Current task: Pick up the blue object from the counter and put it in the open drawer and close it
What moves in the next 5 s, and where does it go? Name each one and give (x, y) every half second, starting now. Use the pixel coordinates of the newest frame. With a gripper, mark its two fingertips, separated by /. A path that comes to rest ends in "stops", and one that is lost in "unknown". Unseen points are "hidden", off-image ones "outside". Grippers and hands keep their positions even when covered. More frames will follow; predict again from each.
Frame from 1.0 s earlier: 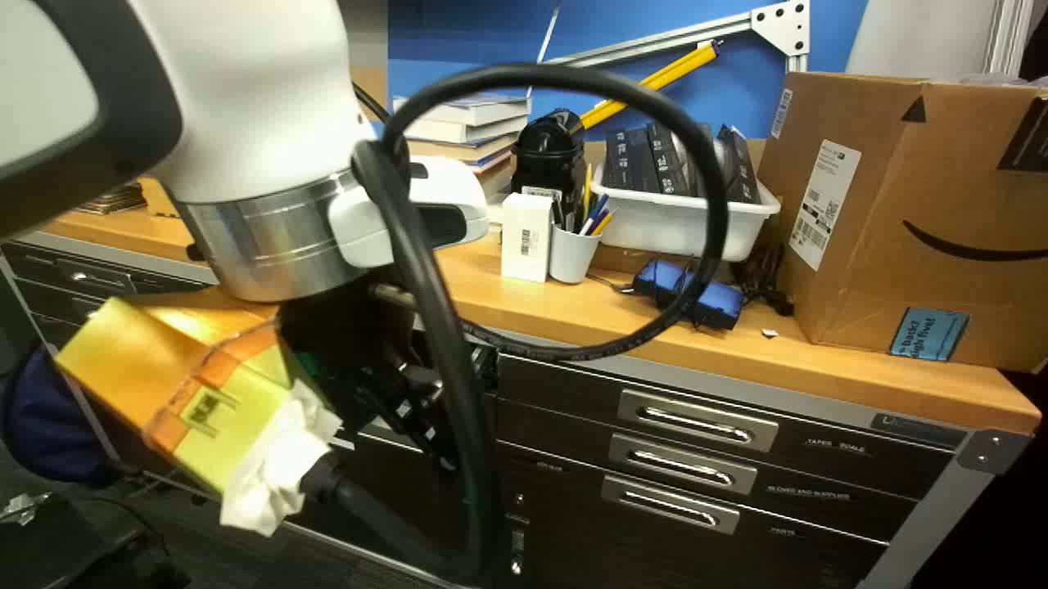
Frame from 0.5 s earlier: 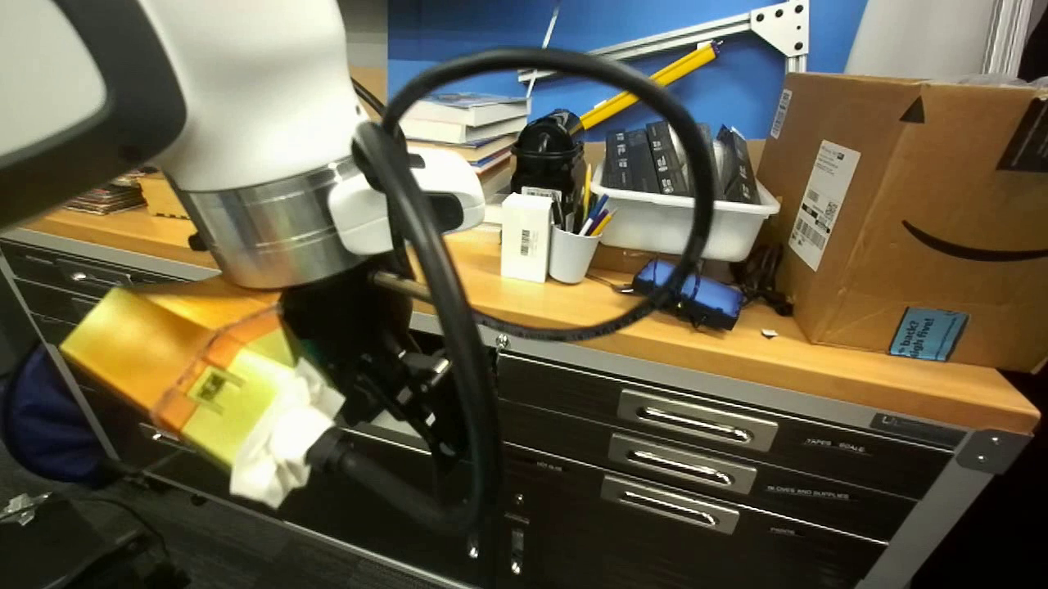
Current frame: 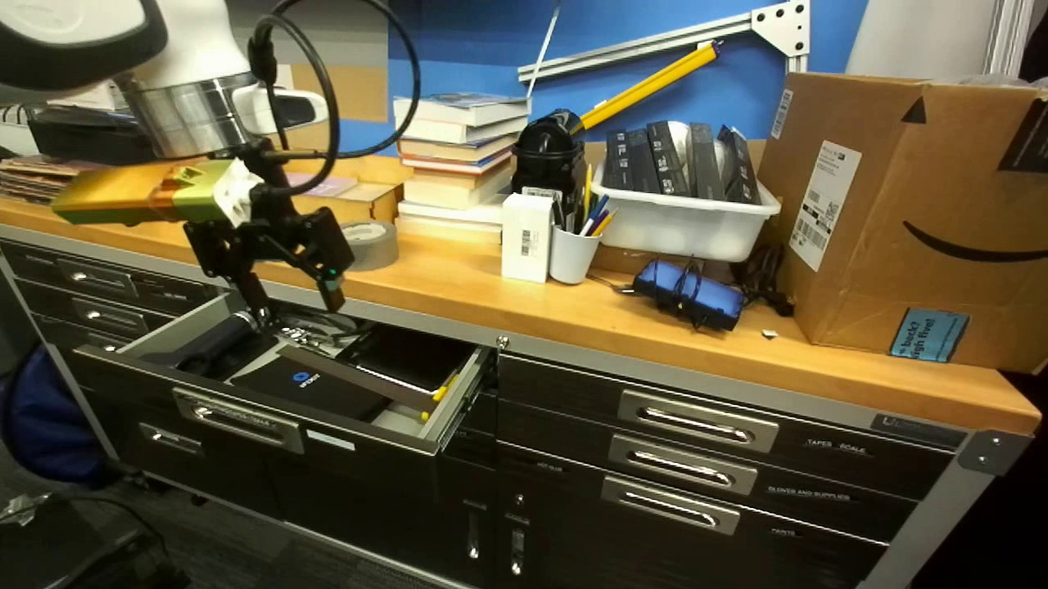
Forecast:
blue toy block: hidden hidden hidden (273, 236) (273, 236) (277, 240) (282, 248) (288, 256) (319, 323) (346, 380) (346, 380)
gripper: (336, 307)/(265, 308) (258, 261)/(193, 261) (276, 237)/(221, 234) (285, 238)/(234, 235) (293, 233)/(242, 230) (310, 237)/(263, 236) (310, 237)/(272, 237) (314, 260)/(274, 259) (317, 303)/(271, 298) (358, 354)/(296, 350) (352, 434)/(281, 427)

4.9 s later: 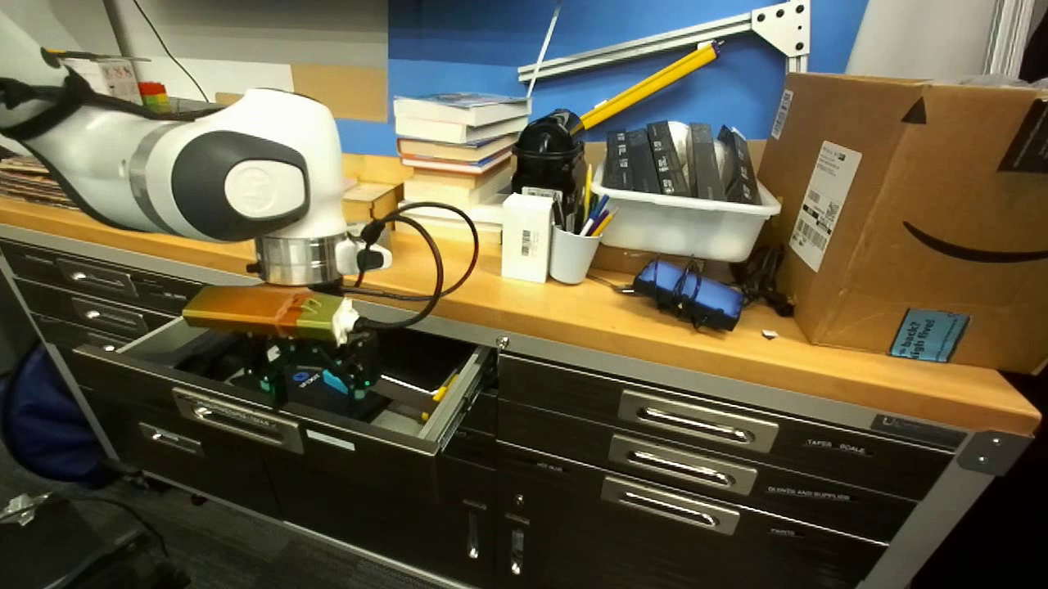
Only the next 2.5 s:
blue toy block: (346, 380) hidden hidden (391, 335) hidden hidden
black drawer with metal handle: (300, 381) (300, 381) (315, 367) (331, 353) (347, 340) (347, 340)
gripper: (354, 414)/(284, 409) (354, 476)/(283, 468) (373, 471)/(313, 459) (406, 409)/(358, 401) (426, 371)/(387, 365) (430, 362)/(389, 352)

